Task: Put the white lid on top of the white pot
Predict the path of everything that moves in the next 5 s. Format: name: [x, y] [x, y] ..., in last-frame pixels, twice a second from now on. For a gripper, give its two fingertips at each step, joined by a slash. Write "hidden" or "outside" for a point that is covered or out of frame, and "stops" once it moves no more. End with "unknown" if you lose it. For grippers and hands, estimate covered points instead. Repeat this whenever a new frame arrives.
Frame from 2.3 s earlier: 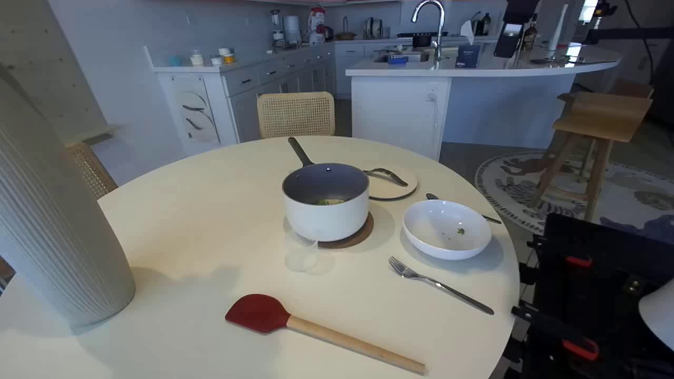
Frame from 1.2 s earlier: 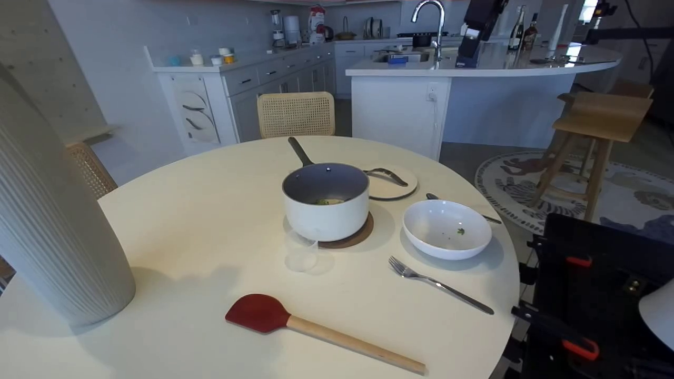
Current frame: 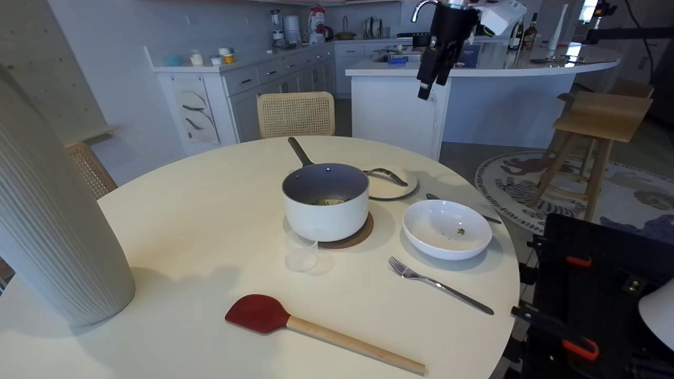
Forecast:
gripper: [439, 84]/[424, 97] [420, 102]/[405, 116] [412, 118]/[399, 133] [406, 125]/[392, 139] [405, 138]/[392, 151] [394, 152]/[382, 164] [389, 159]/[377, 171] [390, 163]/[379, 174] [387, 168]/[380, 176] stops

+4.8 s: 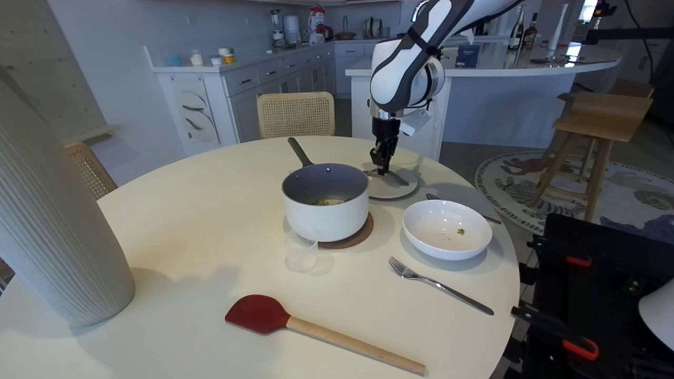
white pot lid with metal handle: [385, 180] [385, 180] [385, 180] [385, 180] [385, 180] [385, 179] [381, 175] [383, 161] [383, 145] [364, 135] [342, 141]
gripper: [385, 170]/[382, 173] [385, 170]/[382, 173] [386, 169]/[381, 174] [385, 171]/[382, 174] [386, 171]/[382, 174] [385, 171]/[382, 174] [381, 164]/[378, 168] [384, 152]/[381, 155] [384, 133]/[381, 136] [367, 121]/[364, 124] [339, 129]/[337, 133]

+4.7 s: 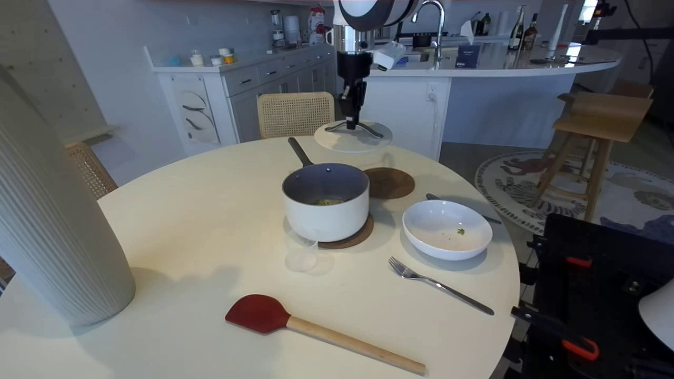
white pot lid with metal handle: [353, 137] [332, 145] [328, 154] [327, 163] [329, 171] [330, 176] [326, 180] stops
gripper: [353, 124]/[351, 128] [332, 132]/[329, 136] [327, 139]/[324, 143] [326, 149]/[324, 153] [329, 157]/[327, 162] [330, 162]/[328, 166] [325, 168]/[323, 172] stops

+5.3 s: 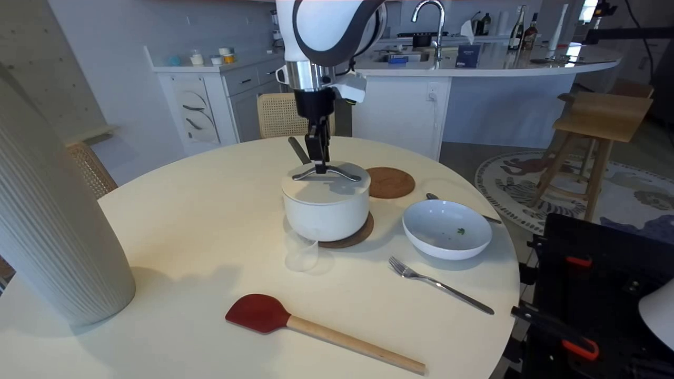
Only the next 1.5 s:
gripper: [324, 161]/[321, 172] [322, 147]/[316, 165] [318, 121]/[310, 138] [320, 87]/[308, 103]

